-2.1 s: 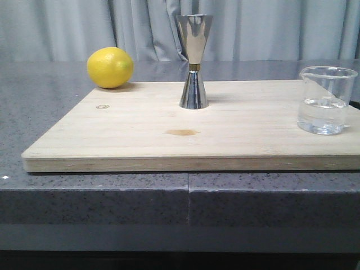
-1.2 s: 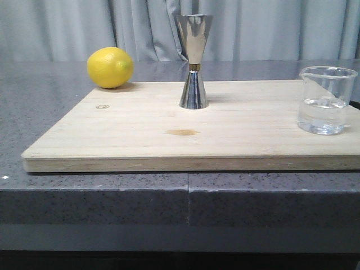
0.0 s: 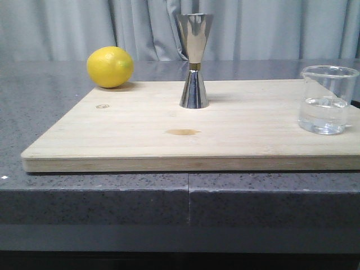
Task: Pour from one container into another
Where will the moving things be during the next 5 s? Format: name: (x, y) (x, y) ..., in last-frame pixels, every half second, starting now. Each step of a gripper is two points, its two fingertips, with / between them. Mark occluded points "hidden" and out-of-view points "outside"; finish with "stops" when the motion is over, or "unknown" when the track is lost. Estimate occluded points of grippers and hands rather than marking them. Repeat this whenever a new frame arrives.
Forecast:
steel double-cone jigger: (194, 61) (194, 61) (194, 61) (194, 61) (194, 61) (194, 61) (194, 61) (194, 61) (195, 61) (197, 60) (204, 61)
robot's left gripper: outside outside outside (69, 30)/(108, 33) (146, 33)/(180, 30) (181, 46)/(211, 43) (197, 64)/(224, 64) (203, 66)/(227, 66) (208, 67)/(220, 67) (209, 69)/(216, 69) (216, 68)/(222, 68)

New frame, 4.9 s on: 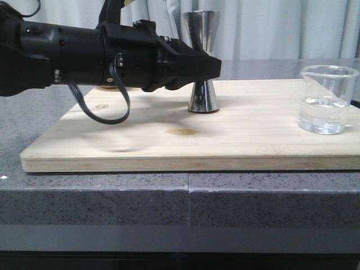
steel double-cone jigger: (202, 61) (208, 61) (210, 43) (211, 36) (212, 37) (213, 38) (213, 38) (217, 38) (220, 40) (224, 38) (229, 38)
small clear glass beaker: (326, 100) (326, 100) (326, 100) (326, 100) (326, 100) (328, 99) (329, 99) (307, 52) (296, 0) hidden hidden
robot's left gripper: (215, 68)/(221, 68) (220, 68)/(226, 68) (222, 38)/(228, 37) (224, 42)/(230, 41) (224, 44)/(230, 43) (225, 44)/(231, 43) (225, 44)/(231, 43) (229, 44)/(235, 44) (234, 47)/(239, 47) (239, 43)/(244, 42) (246, 41)/(251, 41)
robot's right gripper: outside outside (324, 99)/outside (302, 101)/(343, 92) (296, 101)/(336, 92) (302, 99)/(330, 93) (302, 99)/(329, 92) (285, 51)/(311, 44) outside outside outside

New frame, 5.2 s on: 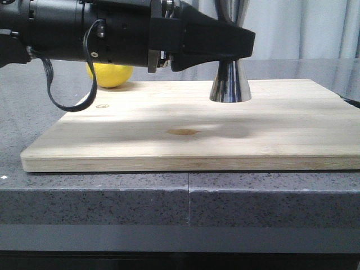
steel double-cone jigger: (231, 38) (231, 40) (230, 42) (229, 43) (228, 47) (228, 44) (229, 40) stops
robot's left gripper: (246, 43)/(251, 43) (246, 44)/(251, 44) (245, 48)/(249, 48) (244, 50)/(249, 50) (240, 56)/(245, 56) (242, 48)/(247, 48) (242, 48)/(247, 48) (243, 45)/(248, 45) stops

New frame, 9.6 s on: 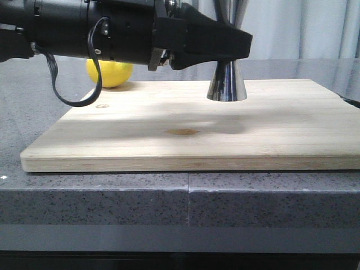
small clear glass beaker: hidden hidden hidden hidden hidden (292, 17) (278, 35) (268, 54) (261, 67) (259, 71) (259, 71)
robot's right gripper: outside outside outside outside outside outside (264, 39)/(282, 30) (254, 55)/(270, 48) (247, 72)/(262, 66) (243, 75)/(258, 70) (242, 79)/(261, 73)

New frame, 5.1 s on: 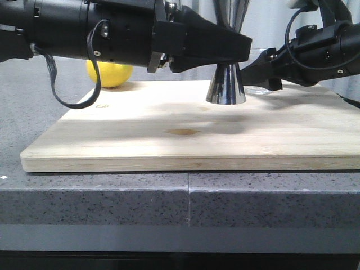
steel double-cone jigger: (229, 42) (229, 42) (203, 31) (167, 29) (167, 32) (166, 35) (166, 40) (167, 49) (169, 57) (169, 60) (169, 61)
robot's left gripper: (243, 48)/(248, 48) (243, 48)/(248, 48) (217, 36)/(221, 36) (176, 36)/(180, 36) (175, 38)/(178, 38) (174, 39)/(177, 40) (177, 48)/(181, 48) (179, 56)/(183, 57) (181, 65)/(184, 65) (181, 67)/(185, 68) (182, 69)/(186, 70)
robot's right gripper: (242, 77)/(263, 71) (244, 55)/(269, 49) outside outside stops

